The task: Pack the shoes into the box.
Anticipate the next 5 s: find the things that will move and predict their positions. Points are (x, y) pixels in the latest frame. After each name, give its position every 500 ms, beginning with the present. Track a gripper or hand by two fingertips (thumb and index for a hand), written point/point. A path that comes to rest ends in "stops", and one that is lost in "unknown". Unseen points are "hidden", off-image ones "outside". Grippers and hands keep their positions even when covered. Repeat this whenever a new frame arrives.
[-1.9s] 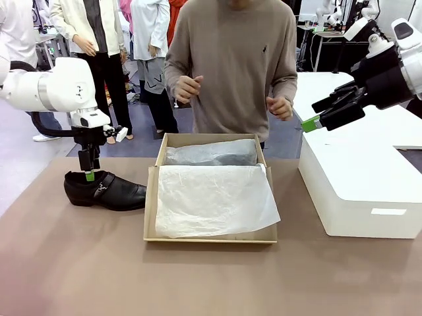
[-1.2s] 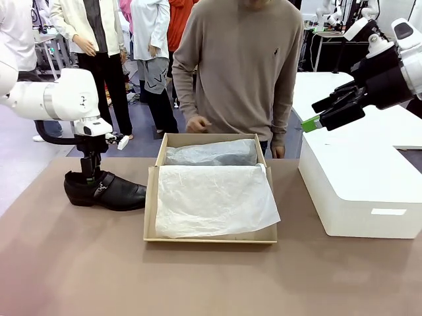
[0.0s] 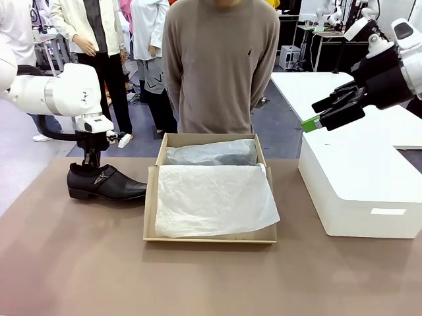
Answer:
black leather shoe: (105, 183) (103, 179) (96, 162) (90, 148) (92, 147) (96, 146) (112, 136) (129, 132) (129, 135) (129, 135) (130, 130)
robot's left gripper: (94, 183)/(95, 183) (89, 176)/(89, 176) (76, 157)/(76, 156) (69, 148)/(69, 148) (71, 149)/(71, 149) (72, 149)/(72, 149) (93, 142)/(93, 142) (115, 136)/(114, 136) (116, 138)/(114, 138) (115, 138)/(114, 138) (118, 133)/(117, 134)

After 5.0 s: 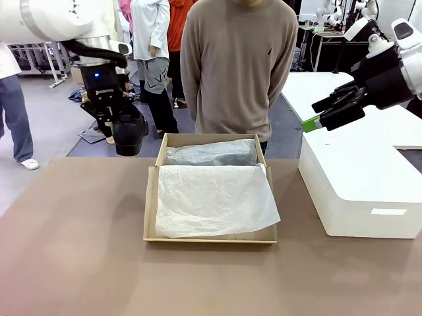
black leather shoe: (130, 130) (148, 129) (152, 130) (152, 130) (163, 126) (196, 128) (205, 129) (206, 131) (209, 133) (215, 135) (217, 139)
robot's left gripper: (118, 133)/(117, 134) (138, 130)/(136, 130) (144, 130)/(143, 131) (145, 131)/(144, 131) (167, 129)/(166, 130) (210, 129)/(209, 130) (218, 133)/(217, 133) (218, 133)/(217, 134) (227, 139)/(227, 140) (237, 139)/(237, 139) (240, 142)/(240, 142)

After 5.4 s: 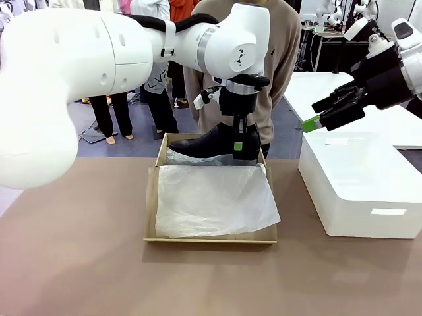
black leather shoe: (218, 143) (218, 147) (218, 150) (218, 155) (217, 162) (217, 169) (216, 173) stops
white tissue paper: (215, 200) (215, 200) (215, 200) (214, 199) (212, 195) (210, 191) stops
hand on the right: outside outside outside outside outside outside outside outside (280, 157)/(284, 160) (265, 122)/(267, 128) (251, 128)/(251, 135)
robot's left gripper: (240, 146)/(240, 147) (239, 152)/(239, 152) (240, 156)/(240, 157) (240, 157)/(240, 158) (239, 149)/(241, 158) (230, 120)/(232, 135) (232, 121)/(234, 136) (232, 120)/(234, 135) (225, 111)/(219, 125) (201, 91)/(179, 104) (185, 95)/(156, 105)

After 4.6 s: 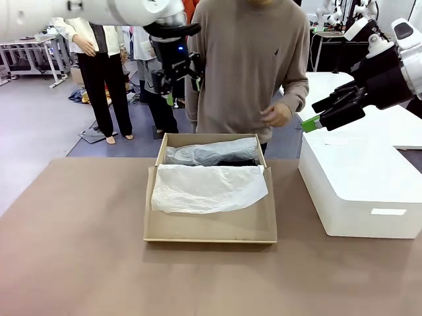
black leather shoe: (216, 173) (216, 173) (216, 173) (215, 161) (213, 142) (212, 144) (212, 161) (212, 168) hidden hidden hidden
white tissue paper: (208, 188) (208, 188) (208, 188) (209, 189) (210, 189) (210, 190) (210, 190) (211, 190) (210, 170) (209, 145) (209, 153)
hand on the left: outside outside outside outside outside outside outside outside outside (201, 91)/(198, 101) (196, 134)/(185, 140)
hand on the right: (261, 113)/(262, 120) (248, 132)/(248, 139) (235, 152)/(233, 158) (229, 147)/(226, 152) (228, 126)/(225, 129) (227, 132)/(225, 136) (225, 156)/(226, 162) (216, 163)/(222, 171) (217, 144)/(220, 151) (222, 122)/(220, 126) (221, 128)/(224, 141)
robot's left gripper: (197, 90)/(173, 103) (185, 95)/(156, 105) (186, 95)/(158, 106) (181, 90)/(152, 97) (154, 90)/(132, 89) (125, 112)/(119, 103) (126, 112)/(120, 103) (126, 111)/(121, 103) (118, 106)/(119, 101) (120, 106)/(120, 106) (121, 105)/(121, 105)

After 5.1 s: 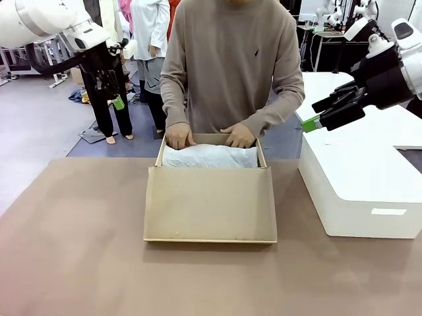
hand on the left: (195, 145)/(182, 149) (200, 122)/(192, 126) (223, 108)/(216, 114) (221, 124)/(213, 129) outside outside outside outside outside outside outside
hand on the right: (221, 131)/(226, 146) (224, 121)/(228, 144) (281, 118)/(284, 126) (267, 155)/(270, 157) (261, 151)/(263, 153) outside outside outside outside outside outside
robot's left gripper: (121, 106)/(121, 106) (119, 124)/(119, 124) (122, 127)/(122, 127) (121, 135)/(121, 135) (126, 147)/(126, 147) (123, 146)/(123, 146) (125, 149)/(125, 149) (127, 165)/(127, 165) (129, 178)/(129, 178) (131, 182)/(131, 182) (131, 183)/(131, 183)

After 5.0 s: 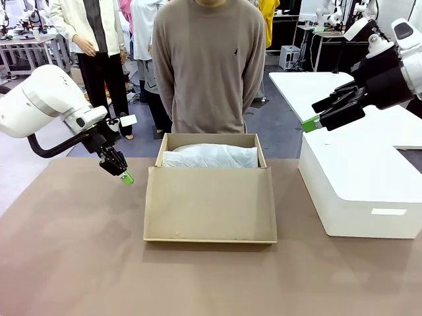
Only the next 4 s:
cardboard shoebox lid: (210, 205) (210, 205) (210, 205) (210, 205) (210, 205) (210, 204) (210, 204) (213, 200) (217, 189)
robot's left gripper: (131, 183)/(131, 183) (139, 189)/(139, 189) (143, 195)/(143, 195) (147, 197)/(147, 197) (152, 200)/(152, 200) (155, 204)/(155, 204) (155, 204)/(155, 204) (159, 200)/(159, 200) (162, 186)/(162, 186)

